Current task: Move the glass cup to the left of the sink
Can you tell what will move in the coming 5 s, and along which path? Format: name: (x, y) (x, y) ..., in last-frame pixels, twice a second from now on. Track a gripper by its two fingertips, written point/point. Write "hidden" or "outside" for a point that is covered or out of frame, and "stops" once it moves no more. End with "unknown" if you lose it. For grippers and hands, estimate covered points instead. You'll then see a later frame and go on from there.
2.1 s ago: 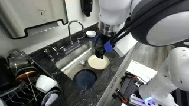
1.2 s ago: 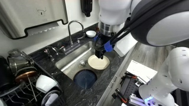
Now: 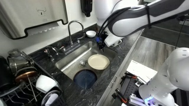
gripper: (112, 44)/(103, 50) (112, 43)/(105, 48) (117, 37)/(109, 41) (117, 32)/(109, 34) (118, 31)/(109, 32) (116, 31)/(108, 31) (115, 32)/(107, 31) (114, 33)/(106, 33) (112, 32)/(106, 32) (116, 33)/(109, 33) (116, 36)/(109, 36)

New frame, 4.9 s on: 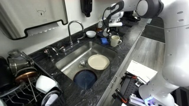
clear glass cup: (114, 37) (114, 37) (114, 35) (115, 32) (115, 30) (113, 25) (110, 26) (108, 31) (107, 35) (104, 36) (92, 43)
gripper: (116, 36)/(109, 36) (113, 38)/(109, 38) (111, 37)/(111, 37) (113, 32)/(113, 31) (111, 31)/(111, 31) (108, 23)/(108, 22) (104, 25)/(103, 25) (102, 31)/(102, 31) (103, 34)/(102, 34) (100, 35)/(100, 35) (89, 43)/(88, 43)

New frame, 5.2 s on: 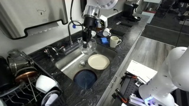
clear glass cup: (88, 46) (82, 54) (76, 63) (72, 70) (67, 73) (64, 75) (63, 76) (65, 77) (66, 79) (65, 78) (65, 77)
gripper: (85, 48)/(85, 48) (80, 59)/(80, 59) (79, 68)/(79, 68) (76, 75)/(76, 76) (71, 79)/(71, 80) (68, 82)/(68, 82) (67, 81)/(67, 82) (68, 83)/(69, 83) (66, 83)/(68, 86) (62, 81)/(68, 87) (57, 74)/(62, 81)

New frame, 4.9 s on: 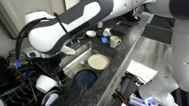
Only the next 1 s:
gripper: (58, 75)/(64, 83) (56, 69)/(61, 76) (61, 54)/(65, 60)

